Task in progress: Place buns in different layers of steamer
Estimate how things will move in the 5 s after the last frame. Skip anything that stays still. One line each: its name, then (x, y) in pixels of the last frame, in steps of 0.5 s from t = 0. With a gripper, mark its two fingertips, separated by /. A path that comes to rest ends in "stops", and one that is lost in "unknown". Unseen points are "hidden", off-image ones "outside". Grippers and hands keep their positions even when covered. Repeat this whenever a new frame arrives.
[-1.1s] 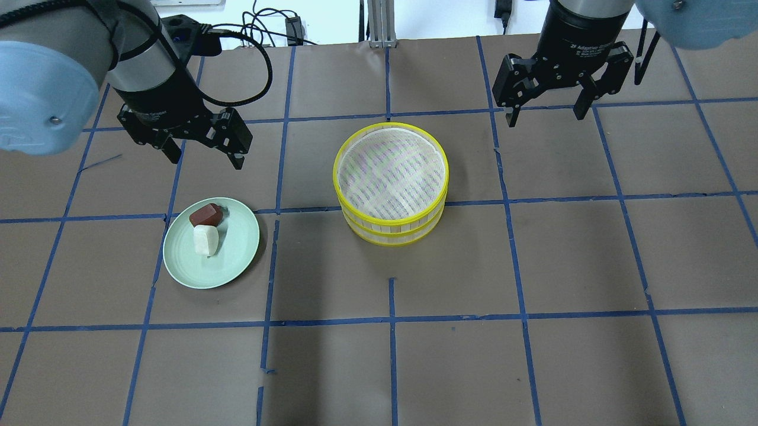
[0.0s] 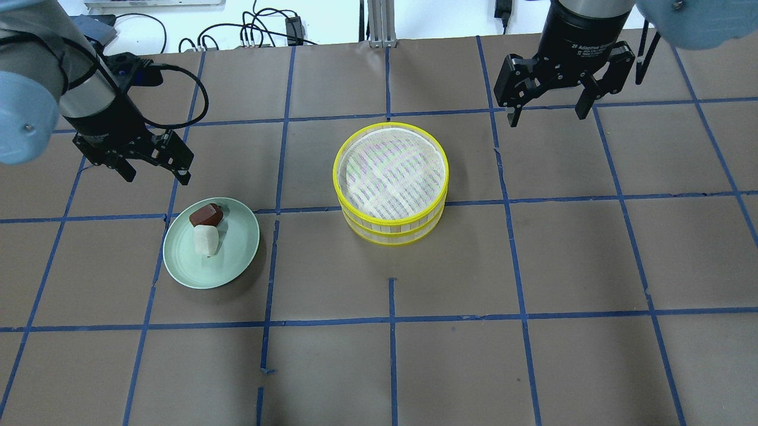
white bun: (206, 240) (206, 240) (206, 240) (206, 240) (205, 235) (231, 208) (280, 189) (317, 184) (350, 181) (377, 178) (389, 177)
yellow-rimmed steamer layer: (391, 178) (391, 178) (391, 178) (391, 178) (391, 178) (393, 174) (415, 161) (486, 146) (510, 144) (522, 145) (505, 149)
robot's left gripper: (136, 179)/(187, 181) (169, 202)/(211, 204) (186, 219)/(225, 219) (195, 234)/(223, 233) (201, 230)/(205, 230) (237, 193)/(240, 192) (276, 181)/(280, 180) (317, 173)/(320, 172) (363, 168)/(368, 166) (357, 167)/(391, 153) (269, 159)/(312, 155)
robot's right gripper: (513, 122)/(575, 116) (496, 132)/(555, 129) (449, 151)/(499, 150) (426, 172)/(472, 171) (431, 176)/(466, 174) (448, 170)/(452, 170) (466, 155)/(471, 154) (552, 134)/(557, 133) (583, 123)/(588, 122) (582, 124)/(587, 123) (571, 134)/(576, 133)

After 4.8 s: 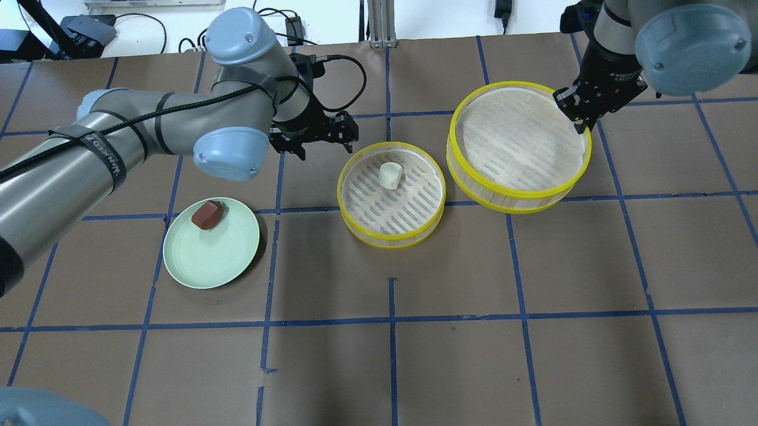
brown bun: (207, 215) (207, 215) (207, 215) (207, 215) (206, 214) (217, 186) (275, 166) (303, 161) (331, 155) (342, 154) (356, 190)
yellow-rimmed steamer layer: (519, 147) (478, 153) (435, 158) (401, 168) (387, 177) stops
robot's left gripper: (308, 157)/(351, 150) (213, 181)/(256, 180) (187, 204)/(228, 207) (186, 205)/(223, 211) (201, 216)/(213, 217) (202, 186)/(207, 187) (279, 166)/(283, 165) (316, 159)/(321, 158) (329, 156)/(334, 154) (341, 157)/(347, 154) (330, 164)/(358, 147)
robot's right gripper: (579, 129)/(584, 128) (537, 143)/(542, 142) (488, 152)/(492, 152) (452, 165)/(456, 165) (443, 172)/(447, 172) (444, 171)/(447, 171) (445, 172)/(449, 172) (445, 175)/(450, 174) (437, 173)/(461, 172) (470, 135)/(521, 135) (497, 117)/(557, 117)

